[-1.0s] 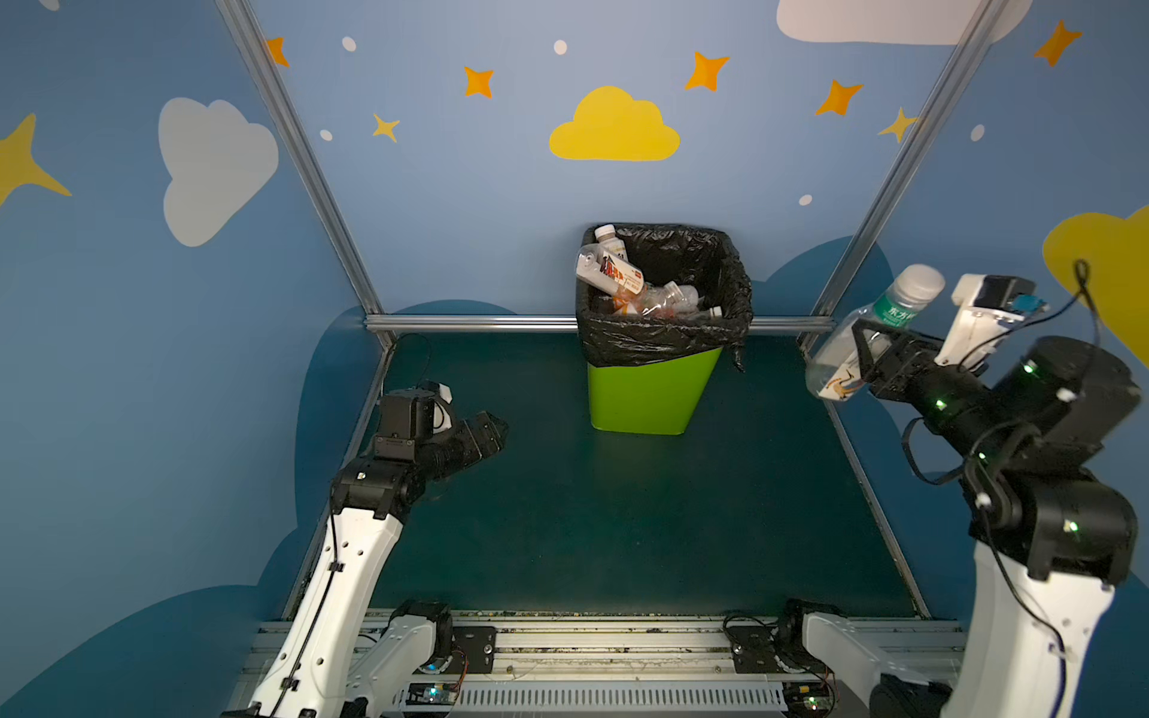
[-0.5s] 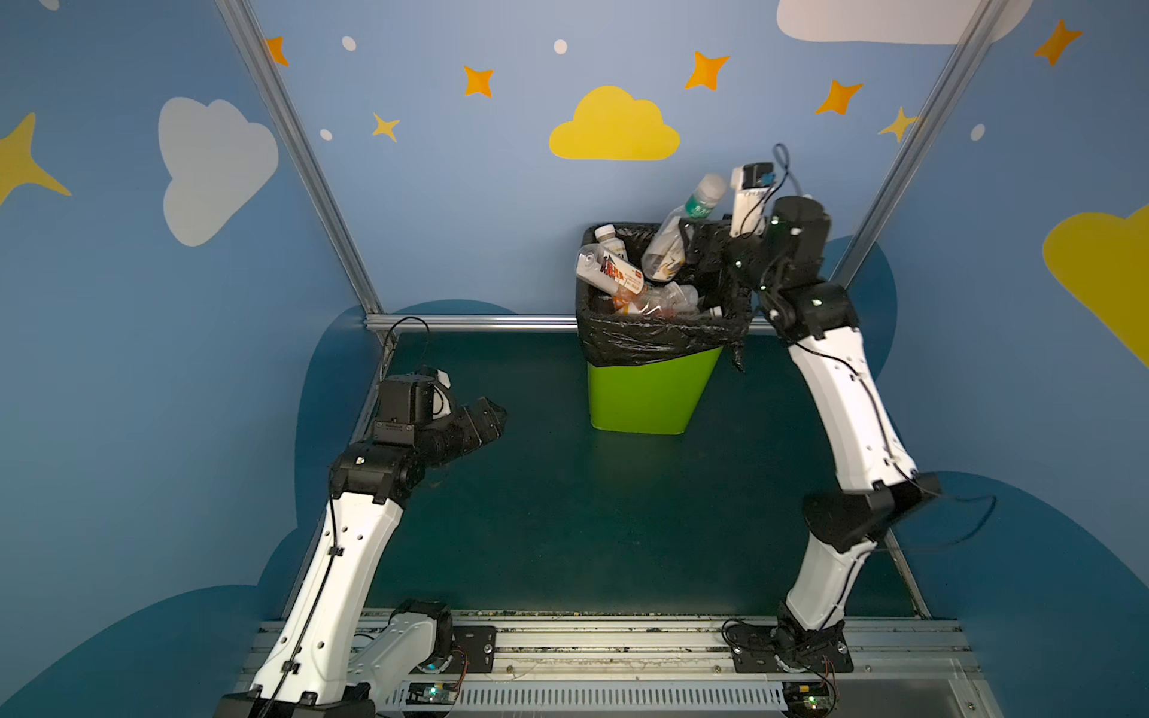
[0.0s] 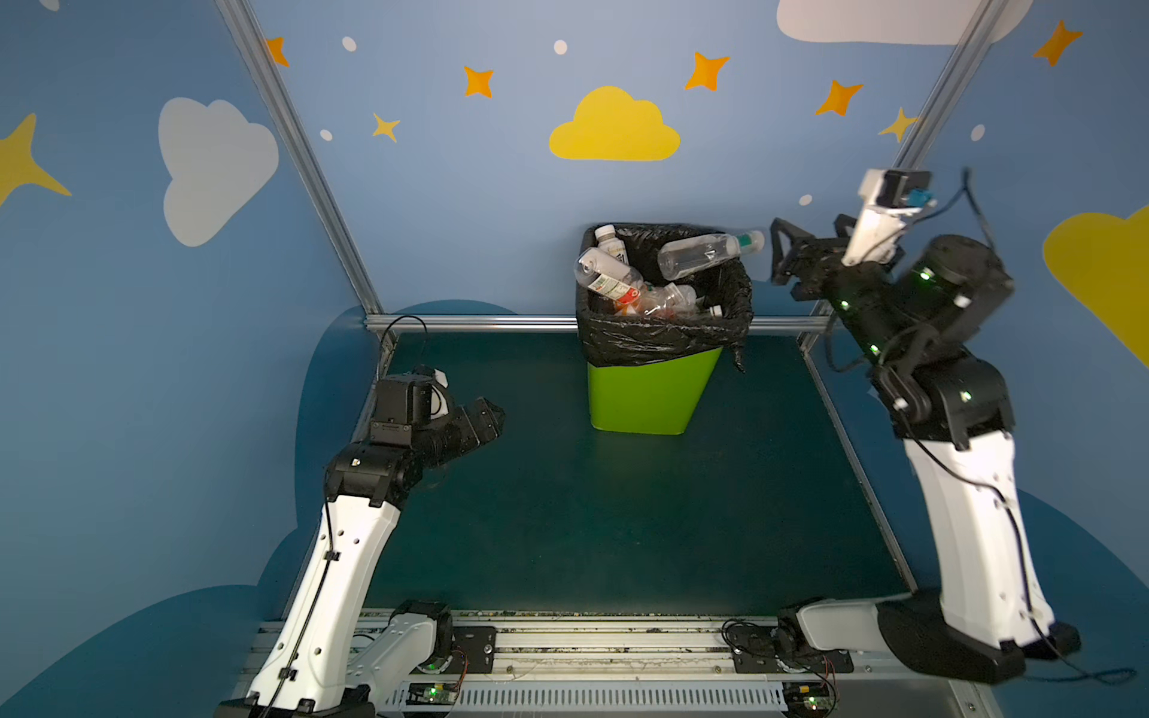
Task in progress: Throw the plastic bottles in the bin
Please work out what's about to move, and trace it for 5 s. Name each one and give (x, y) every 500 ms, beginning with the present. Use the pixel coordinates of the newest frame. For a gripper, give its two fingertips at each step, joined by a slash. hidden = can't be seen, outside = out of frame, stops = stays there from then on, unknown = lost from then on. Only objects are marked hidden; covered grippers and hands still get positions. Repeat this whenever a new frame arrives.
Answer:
clear plastic bottle with green label: (706, 253) (697, 262) (697, 262) (697, 262) (688, 258) (676, 255) (658, 260) (659, 268) stops
robot's left gripper: (462, 436)/(503, 413) (467, 442)/(505, 418) (471, 448)/(508, 422) (464, 455)/(503, 429) (453, 456)/(493, 429) (452, 455)/(492, 429) (452, 461)/(492, 434) (453, 462)/(493, 436) (451, 466)/(492, 441) (442, 459)/(486, 439) (423, 480)/(466, 465)
robot's right gripper: (775, 223)/(834, 221) (798, 267)/(853, 273) (772, 280)/(806, 296) (755, 241)/(771, 268) (729, 216)/(737, 245) (685, 202)/(703, 216) (625, 239)/(664, 220) (657, 222)/(699, 197) (693, 230)/(745, 213) (810, 336)/(870, 344) (788, 442)/(841, 454)

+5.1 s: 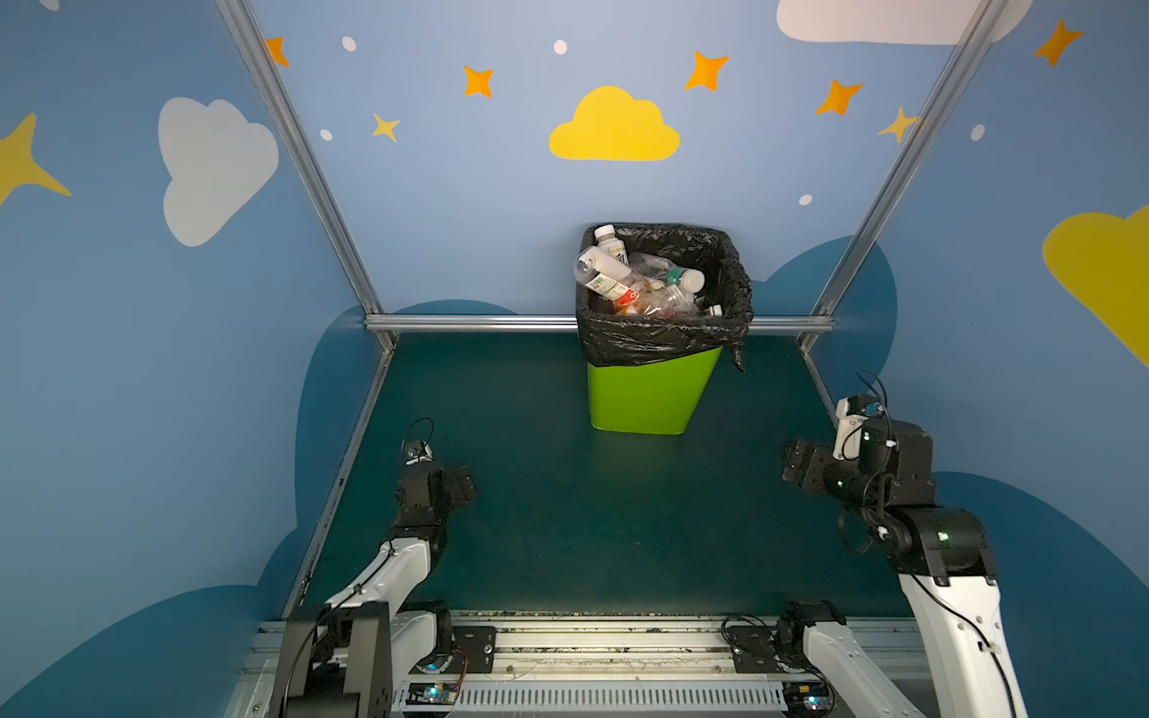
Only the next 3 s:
robot's left gripper: (421, 484)/(464, 469) (438, 445)/(479, 436) stops
robot's right gripper: (785, 446)/(837, 459) (773, 450)/(817, 467) (760, 448)/(801, 460) (737, 435)/(775, 440) (731, 432)/(770, 433) stops

